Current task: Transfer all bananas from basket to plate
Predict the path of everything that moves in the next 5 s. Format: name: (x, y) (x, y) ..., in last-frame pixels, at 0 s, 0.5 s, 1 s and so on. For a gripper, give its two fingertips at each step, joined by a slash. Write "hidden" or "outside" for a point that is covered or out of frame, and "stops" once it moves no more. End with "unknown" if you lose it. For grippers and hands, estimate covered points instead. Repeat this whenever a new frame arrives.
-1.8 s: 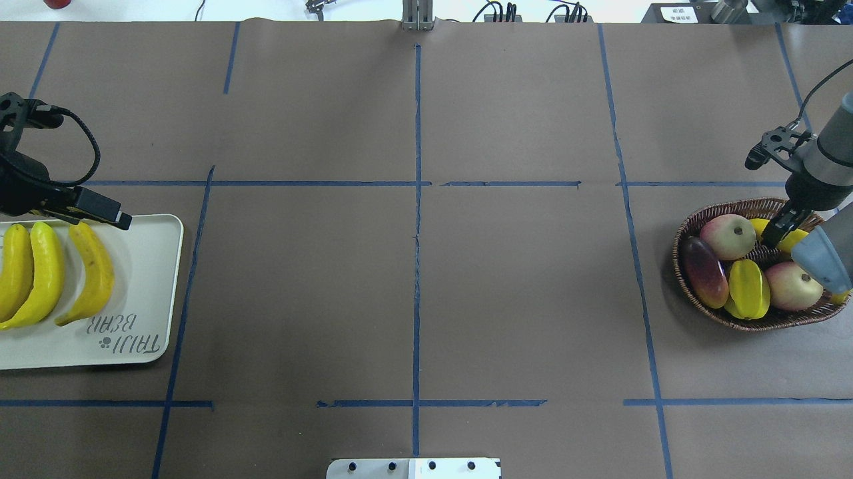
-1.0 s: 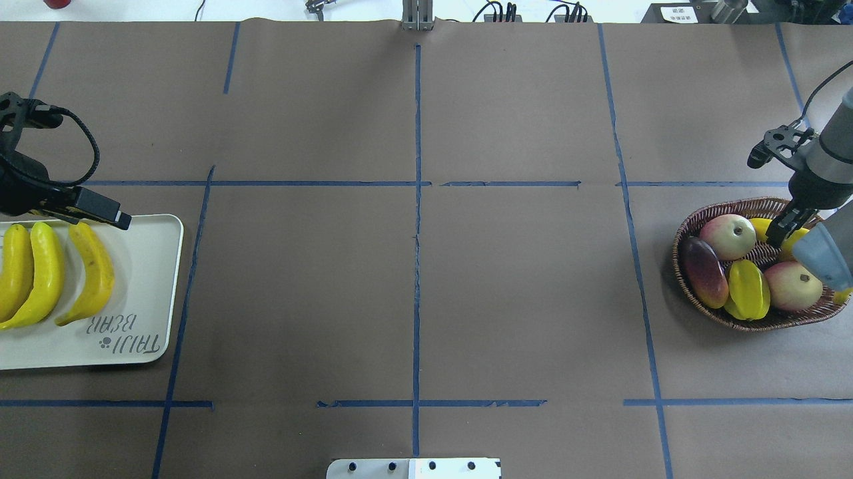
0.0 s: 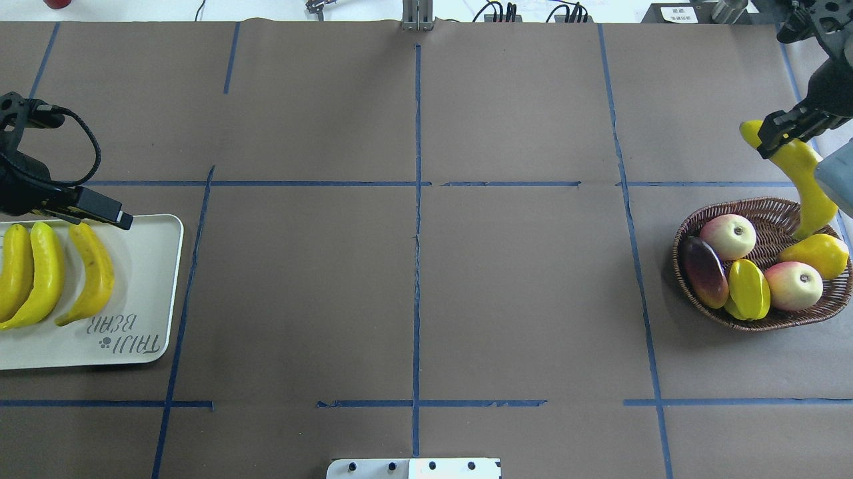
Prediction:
yellow banana: (800, 170) (684, 173) (600, 177) (519, 181) (470, 194) (431, 211) (395, 230) (384, 233) (378, 233) (373, 233) (369, 234)
robot's left gripper: (83, 218)/(129, 223) (91, 214)/(137, 218) (112, 201)/(158, 199) (152, 189)/(194, 181) (220, 196)/(252, 194) (281, 197)/(311, 202) (316, 218)/(347, 225) (337, 244)/(370, 254) (358, 258)/(392, 270) (370, 262)/(394, 270) (371, 262)/(394, 270)
robot's right gripper: (762, 155)/(787, 146) (662, 142)/(687, 142) (580, 144)/(602, 152) (512, 137)/(533, 148) (465, 149)/(485, 162) (413, 170)/(434, 184) (387, 187)/(409, 200) (378, 186)/(401, 200) (373, 186)/(396, 200) (365, 184)/(388, 198) (364, 188)/(387, 203)

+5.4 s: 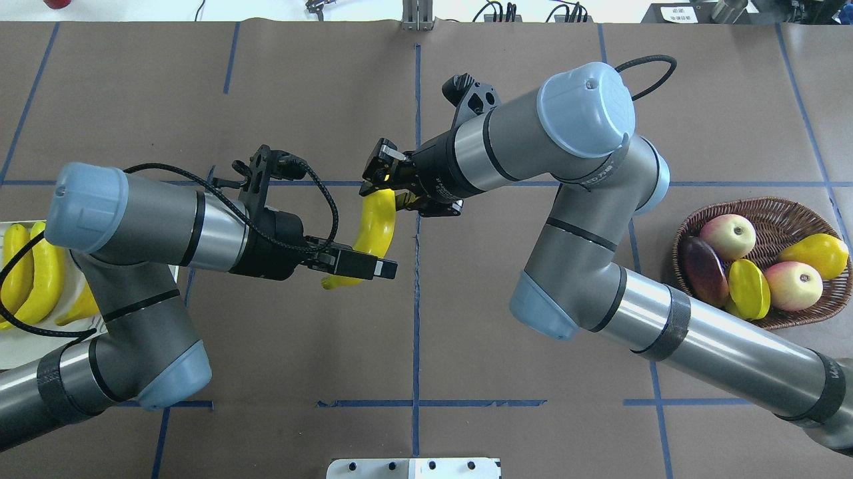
yellow banana: (369, 238) (371, 242) (369, 241) (356, 231) (297, 207) (221, 217) (145, 228) (123, 235) (120, 244) (119, 255) (122, 266)
robot's left gripper: (371, 262)/(393, 270) (373, 264)/(391, 270) (372, 263)/(388, 269) (366, 259)/(382, 264) (303, 229)/(321, 231) (226, 225)/(247, 223) (158, 247)/(182, 243) (125, 255)/(149, 254) (125, 264)/(148, 265) (128, 276)/(150, 277) (129, 285)/(151, 285)
robot's right gripper: (365, 192)/(388, 206) (366, 194)/(389, 208) (364, 190)/(393, 208) (361, 173)/(409, 204) (391, 165)/(440, 190) (431, 168)/(483, 184) (481, 166)/(534, 174) (505, 168)/(559, 172) stops

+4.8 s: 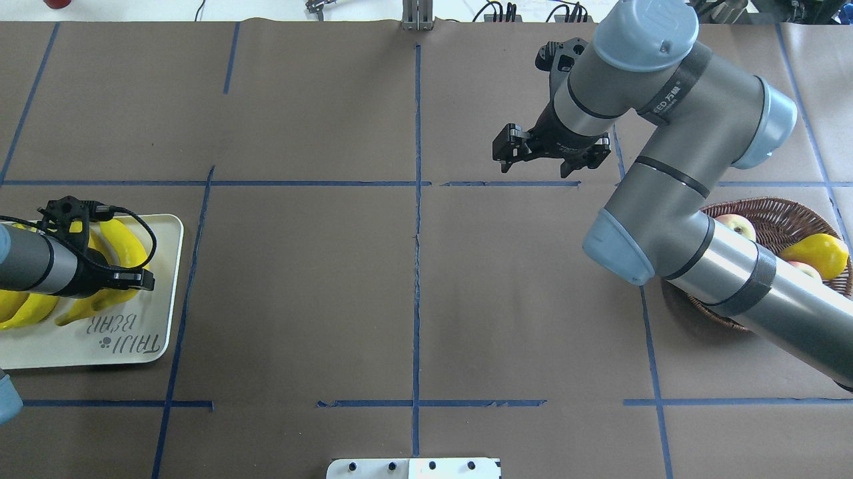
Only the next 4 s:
robot's left gripper: (129, 282)/(151, 283) (128, 286)/(151, 286) (104, 292)/(152, 293) (16, 256)/(64, 265) outside outside outside outside outside
robot's right gripper: (506, 168)/(559, 173) (505, 168)/(559, 173) (509, 163)/(563, 167) (581, 140)/(634, 141) (717, 149)/(765, 138) outside outside outside outside

